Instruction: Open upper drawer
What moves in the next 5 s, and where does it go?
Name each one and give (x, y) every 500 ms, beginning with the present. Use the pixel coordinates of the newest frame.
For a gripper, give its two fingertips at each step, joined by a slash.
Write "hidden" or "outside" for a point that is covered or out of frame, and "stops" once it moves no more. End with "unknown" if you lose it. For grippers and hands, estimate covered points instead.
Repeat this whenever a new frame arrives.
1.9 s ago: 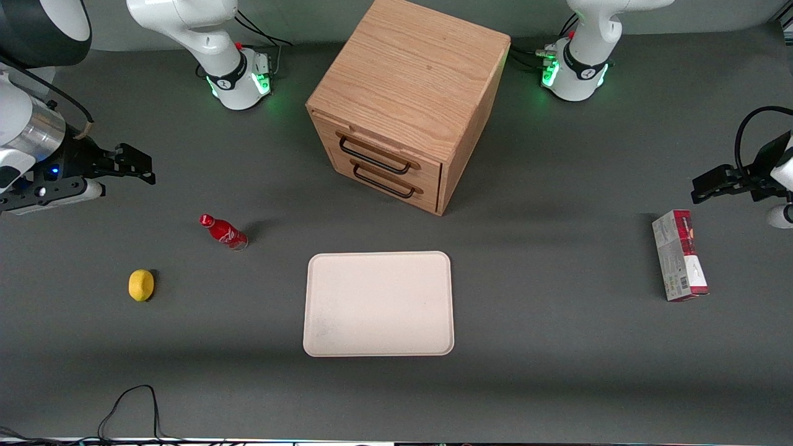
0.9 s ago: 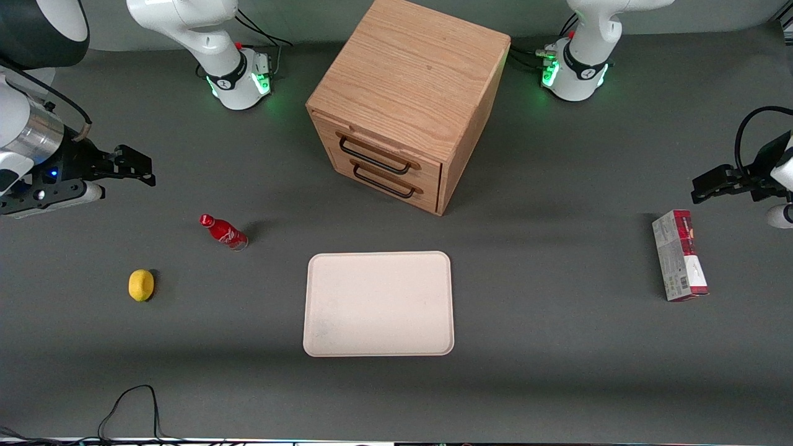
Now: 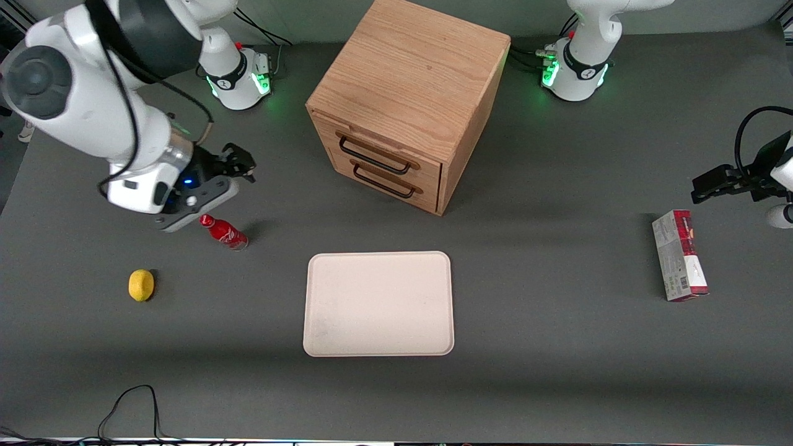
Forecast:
wooden upper drawer with black handle: (400, 107) (400, 107) (399, 110) (398, 111) (398, 111) (396, 114) (393, 120) (389, 127) (386, 134) (382, 141) (378, 148)
gripper: (211, 204)/(251, 180) (277, 199)/(307, 166) (330, 194)/(353, 159) (344, 194)/(366, 160) (356, 197)/(377, 163) (354, 206)/(374, 173) (352, 212)/(373, 180) (346, 220)/(367, 188) (340, 228)/(362, 196) (327, 238)/(351, 207) (329, 244)/(352, 212)

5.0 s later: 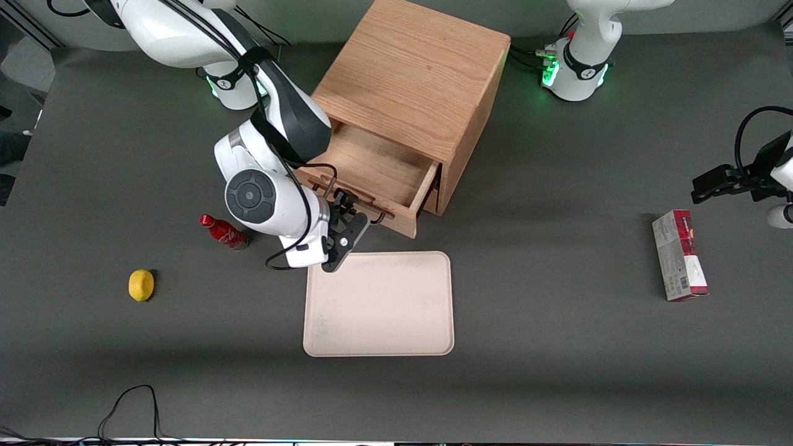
wooden upper drawer with black handle: (378, 147) (374, 156) (368, 166) (364, 174) (360, 180) (355, 191) (353, 195) stops
gripper: (329, 244)/(352, 211) (324, 253)/(347, 220) (312, 266)/(335, 233) (310, 274)/(334, 241) (306, 281)/(330, 248) (298, 295)/(323, 262) (297, 299)/(323, 266) (293, 302)/(319, 270) (292, 302)/(317, 269) (279, 304)/(306, 271) (264, 291)/(291, 258)

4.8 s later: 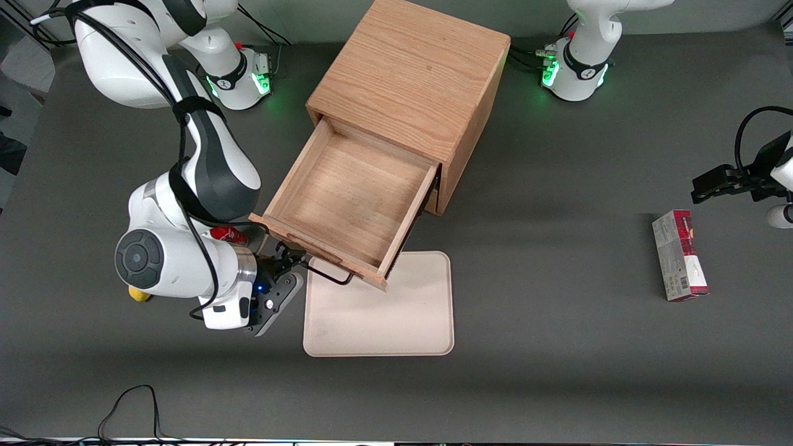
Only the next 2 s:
gripper: (278, 297)/(304, 264) (234, 281)/(263, 248) (180, 217)/(220, 195) (148, 184)/(191, 173) (135, 188)/(179, 178)

